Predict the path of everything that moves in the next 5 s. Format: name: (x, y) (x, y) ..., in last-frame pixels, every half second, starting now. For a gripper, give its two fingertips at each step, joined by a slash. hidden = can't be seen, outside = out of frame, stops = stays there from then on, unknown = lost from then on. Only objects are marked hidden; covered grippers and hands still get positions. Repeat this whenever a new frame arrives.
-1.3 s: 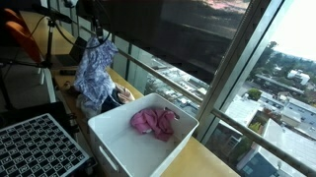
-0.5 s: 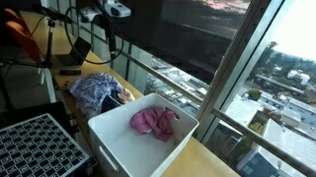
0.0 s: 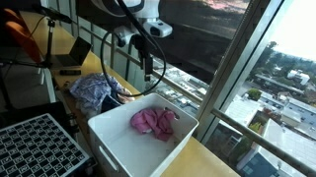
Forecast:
bright pink garment: (154, 123) (153, 125) (153, 126) (154, 126) (160, 117) (166, 109) (163, 99) (136, 83) (109, 77) (93, 92) (95, 93)
gripper: (147, 80)/(143, 70) (153, 107)/(149, 95) (161, 123)/(156, 111) (156, 136)/(153, 124) (158, 141)/(157, 132) (165, 124)/(164, 122) (175, 91)/(174, 89) (152, 62)/(151, 60) (109, 79)/(109, 78) (94, 99)/(94, 97) (103, 94)/(103, 88)

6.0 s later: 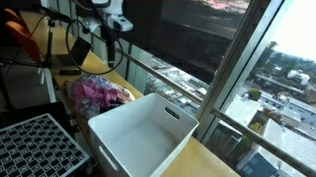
purple patterned garment: (92, 91) (92, 91) (92, 91) (92, 91) (92, 93) (91, 96) (91, 96) (93, 94) (99, 88) (105, 83) (112, 73)
bright pink garment: (96, 93) (96, 93) (96, 93) (96, 93) (95, 95) (92, 100) (90, 100) (92, 97) (98, 87) (105, 78) (111, 65)
gripper: (111, 67)/(110, 58) (111, 67)/(110, 58) (111, 67)/(110, 58) (110, 67)/(109, 59) (99, 87)/(99, 78) (95, 109)/(96, 100) (94, 106)/(95, 102) (93, 102)/(94, 99) (96, 93)/(97, 90) (106, 79)/(107, 76) (117, 58)/(119, 54)

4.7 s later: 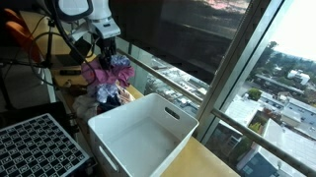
purple patterned garment: (108, 80) (115, 67) (122, 74) (140, 113) (152, 133) (158, 133) (155, 129) (137, 110) (132, 104) stops
bright pink garment: (108, 74) (115, 57) (121, 64) (140, 107) (151, 138) (152, 149) (147, 147) (128, 124) (124, 117) stops
white plastic basket: (141, 138) (141, 138) (141, 138) (141, 138) (141, 138) (141, 138) (136, 135) (121, 119) (117, 113) stops
navy blue garment: (109, 101) (107, 100) (107, 99) (107, 98) (107, 97) (107, 97) (104, 97) (94, 87) (91, 84) stops
pale pink garment: (123, 95) (123, 95) (123, 95) (123, 95) (123, 95) (123, 95) (119, 93) (106, 85) (102, 81) stops
off-white towel: (87, 104) (87, 104) (87, 103) (87, 103) (87, 103) (87, 103) (86, 102) (78, 92) (75, 89) stops
brown plush toy: (78, 89) (78, 89) (78, 89) (78, 89) (78, 89) (78, 89) (78, 89) (70, 81) (67, 79) stops
gripper: (112, 71)/(113, 67) (122, 46)/(125, 42) (125, 55)/(129, 50) (144, 101)/(147, 96) (162, 128)/(164, 122) (151, 125)/(158, 114) (133, 104)/(139, 93) (112, 88)/(117, 78) (111, 84)/(116, 76) (119, 78)/(124, 71) (98, 76)/(102, 73)

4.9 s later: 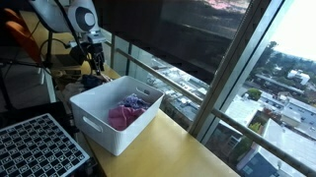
purple patterned garment: (132, 104) (132, 104) (134, 105) (141, 109) (146, 113) (147, 114) (148, 114) (149, 114) (158, 120) (159, 121) (160, 123)
bright pink garment: (124, 117) (124, 117) (126, 118) (136, 125) (142, 130) (144, 131) (144, 131) (145, 132) (152, 139) (153, 140) (154, 142)
white plastic basket: (117, 113) (117, 113) (118, 114) (126, 121) (130, 125) (132, 125) (132, 125) (134, 126) (142, 131) (143, 133) (145, 134)
navy blue garment: (91, 84) (91, 84) (92, 84) (94, 88) (95, 89) (95, 89) stops
pale pink garment: (102, 81) (103, 82) (103, 82) (104, 84) (105, 84) (106, 85) (107, 86) (109, 86) stops
gripper: (100, 75)/(103, 71) (102, 85)/(102, 85) (107, 87)/(107, 87) (114, 94)/(114, 93) (118, 99)/(118, 98) (122, 95)/(122, 95) (128, 92)/(128, 92) (135, 88)/(135, 88) (143, 92)/(143, 92) (145, 95)/(145, 95) (128, 82)/(128, 82)

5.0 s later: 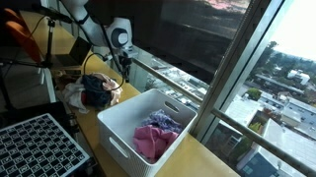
navy blue garment: (97, 90) (97, 90) (97, 90) (97, 90) (97, 92) (98, 97) (102, 99) (106, 97) (108, 89) (109, 80) (113, 64)
pale pink garment: (111, 88) (111, 88) (111, 88) (111, 88) (111, 88) (112, 91) (117, 93) (121, 92) (124, 85) (126, 78) (133, 66)
off-white towel: (77, 95) (77, 95) (77, 95) (77, 95) (77, 95) (76, 96) (82, 98) (86, 98) (90, 94) (93, 91) (100, 81)
brown plush toy: (67, 79) (67, 79) (67, 79) (67, 79) (67, 79) (68, 79) (74, 81) (80, 83) (81, 83) (83, 83) (87, 85)
red round toy: (87, 98) (87, 98) (87, 98) (87, 98) (87, 99) (87, 101) (92, 104) (95, 106) (96, 107) (97, 108) (93, 107)
gripper: (128, 82)/(128, 82) (108, 77)/(109, 77) (96, 77)/(99, 73) (91, 78)/(96, 73) (88, 86)/(94, 82) (90, 95)/(94, 91) (95, 98)/(97, 97) (105, 95)/(105, 95) (106, 82)/(106, 82) (111, 69)/(111, 69) (120, 41)/(120, 41)

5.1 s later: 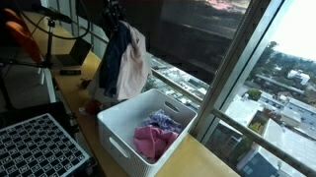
navy blue garment: (114, 61) (118, 49) (136, 51) (149, 73) (162, 96) (154, 104) (146, 112) (140, 118) stops
pale pink garment: (134, 64) (141, 39) (160, 27) (170, 64) (179, 101) (169, 107) (159, 113) (151, 118) stops
off-white towel: (101, 79) (111, 74) (118, 76) (125, 88) (132, 101) (127, 104) (122, 107) (118, 110) stops
brown plush toy: (88, 85) (89, 93) (91, 94) stops
gripper: (121, 36)/(121, 36) outside outside (177, 21)/(177, 21) (172, 67)/(172, 67) (153, 79)/(153, 79) (154, 87)/(157, 83) (136, 75)/(145, 67) (96, 86)/(106, 78) (89, 97)/(98, 88) (93, 102)/(101, 94)

